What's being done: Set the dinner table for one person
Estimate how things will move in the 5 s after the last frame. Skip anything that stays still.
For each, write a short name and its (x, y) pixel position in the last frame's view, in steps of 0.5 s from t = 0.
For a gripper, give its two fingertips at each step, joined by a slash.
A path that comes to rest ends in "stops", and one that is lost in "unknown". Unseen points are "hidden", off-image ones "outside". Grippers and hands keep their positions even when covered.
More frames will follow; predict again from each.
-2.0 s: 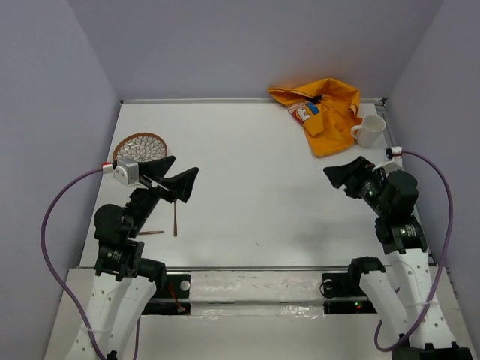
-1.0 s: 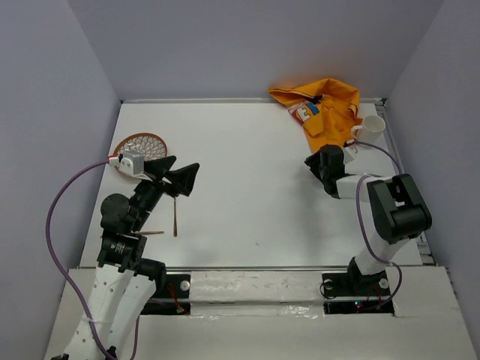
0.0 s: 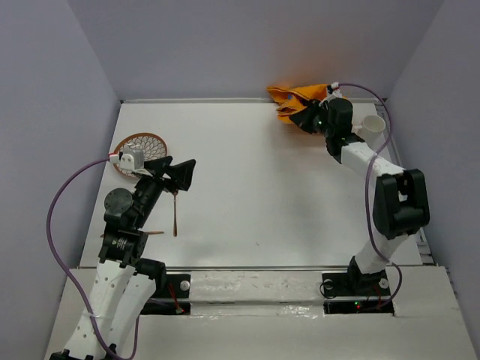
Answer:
orange Mickey Mouse placemat: (304, 103) (266, 165) (270, 166) (270, 166) (264, 173) (264, 175) (264, 175) (263, 174) (260, 171) (255, 166) (265, 167)
robot's left gripper: (172, 156)/(194, 159) (176, 162)/(192, 159) (206, 190)/(225, 187) (209, 182)/(227, 179) (219, 135)/(238, 133) (234, 122)/(251, 123) (236, 121)/(246, 121) (240, 126)/(240, 126) (229, 124)/(229, 124) (223, 123)/(223, 123) (208, 161)/(208, 161)
robot's right gripper: (289, 118)/(289, 118) (315, 197)/(315, 197) (325, 190)/(325, 190) (324, 195)/(324, 195) (298, 218)/(298, 218) (300, 221)/(300, 221) (301, 219)/(301, 219) (302, 217)/(302, 217) (309, 210)/(309, 210) (310, 181)/(310, 181) (312, 138)/(319, 141)

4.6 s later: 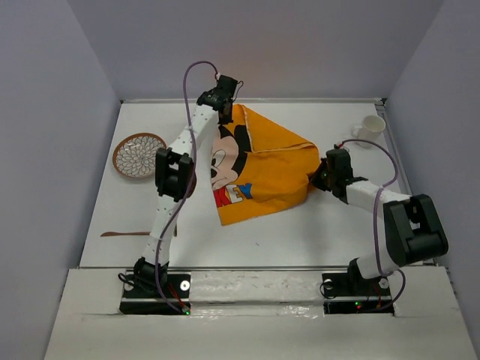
orange Mickey Mouse placemat: (254, 165) (267, 167) (275, 168) (273, 169) (272, 164) stops
robot's left gripper: (222, 123)/(222, 123) (209, 166)/(209, 166) (224, 179)/(226, 179) (199, 189)/(217, 185) (185, 190)/(200, 182) (180, 191)/(186, 186) (178, 185)/(181, 182) (177, 185)/(187, 177) (182, 185)/(187, 181) (186, 181)/(186, 181) (199, 169)/(199, 169)
robot's right gripper: (310, 178)/(310, 178) (311, 135)/(322, 139) (310, 163)/(324, 169) (322, 177)/(325, 179) (320, 145)/(329, 149) (313, 174)/(321, 178) (314, 186)/(321, 190) (312, 189)/(320, 192) (313, 187)/(321, 190) (315, 178)/(326, 183) (328, 194)/(337, 201)

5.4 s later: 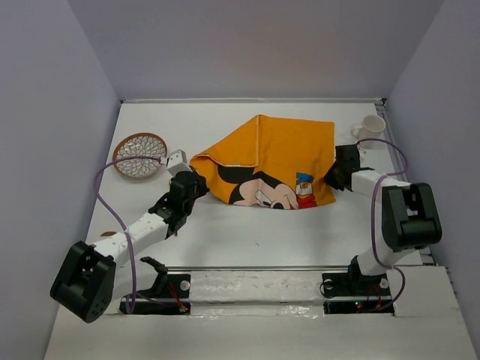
orange Mickey Mouse placemat: (274, 162) (274, 161) (275, 161) (274, 161) (275, 158) (283, 153) (275, 171) (274, 96) (255, 144) (254, 163) (256, 168)
robot's left gripper: (203, 177)/(203, 177) (204, 176)/(204, 176) (207, 176)/(207, 176) (206, 175)/(206, 175) (204, 171)/(204, 171) (167, 102)/(167, 102) (180, 99)/(180, 99) (170, 63)/(170, 63) (182, 157)/(182, 157) (187, 188)/(187, 188) (188, 190)/(188, 190)
robot's right gripper: (328, 181)/(328, 181) (332, 184)/(343, 192) (331, 198)/(339, 206) (333, 200)/(334, 201) (341, 185)/(341, 185) (405, 109)/(405, 109) (383, 92)/(383, 92) (373, 57)/(373, 57) (343, 151)/(343, 151) (335, 193)/(335, 193) (336, 202)/(336, 202)

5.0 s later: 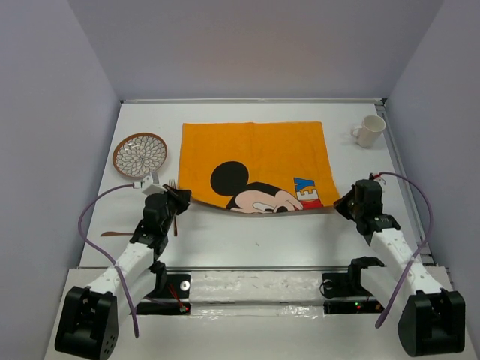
flower-patterned plate: (139, 155) (139, 155) (139, 155) (139, 155) (139, 155) (144, 152) (149, 124) (226, 165) (248, 180) (251, 181) (257, 161)
robot's left gripper: (188, 190)/(188, 190) (179, 195)/(193, 185) (162, 165)/(179, 151) (127, 183)/(135, 162) (126, 177)/(131, 160) (129, 164)/(129, 164) (128, 133)/(128, 133) (203, 173)/(203, 173) (223, 180)/(223, 180) (201, 161)/(220, 156) (175, 161)/(200, 159)
robot's right gripper: (336, 202)/(336, 202) (331, 197)/(345, 209) (302, 190)/(316, 196) (287, 193)/(301, 194) (286, 194)/(299, 195) (286, 183)/(299, 184) (273, 185)/(288, 185) (267, 153)/(282, 149) (268, 172)/(277, 172) (275, 178)/(275, 178) (279, 160)/(279, 160)

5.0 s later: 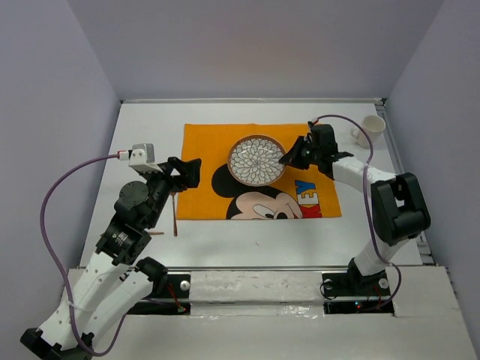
white mug: (369, 130) (369, 130) (369, 130) (369, 130) (369, 130) (369, 130) (346, 119) (322, 124) (315, 129) stops
robot's left gripper: (175, 161)/(200, 159) (173, 163)/(198, 162) (174, 163)/(199, 163) (175, 163)/(200, 165) (171, 163)/(196, 167) (172, 164)/(197, 168) (171, 163)/(197, 168) (168, 162)/(193, 165) stops
robot's right gripper: (279, 160)/(279, 160) (276, 165)/(276, 165) (273, 157)/(289, 165) (307, 149)/(326, 156) (364, 103)/(378, 109) (364, 120)/(369, 121) (354, 116)/(354, 116) (313, 112)/(313, 112) (309, 122)/(309, 122) (307, 124)/(307, 124) (300, 116)/(317, 114)

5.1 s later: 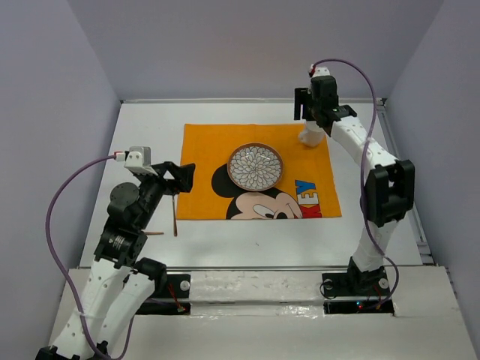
copper fork: (174, 205) (174, 205) (174, 205) (173, 205) (167, 205) (199, 159) (199, 172) stops
robot's left gripper: (169, 163)/(194, 164) (160, 189)/(183, 179) (166, 205)/(179, 199) (167, 204)/(174, 201) (165, 198)/(165, 198) (198, 148)/(198, 148) (199, 162)/(199, 162) (202, 162)/(202, 162) (189, 159)/(211, 158) (121, 127)/(150, 116) (131, 138)/(159, 132)
robot's right gripper: (298, 112)/(316, 111) (282, 159)/(296, 159) (282, 166)/(295, 165) (280, 168)/(293, 168) (280, 169)/(292, 168) (280, 170)/(292, 170) (288, 166)/(301, 167) (285, 174)/(298, 175) (281, 177)/(294, 176) (216, 205)/(226, 198) (165, 232)/(171, 216)

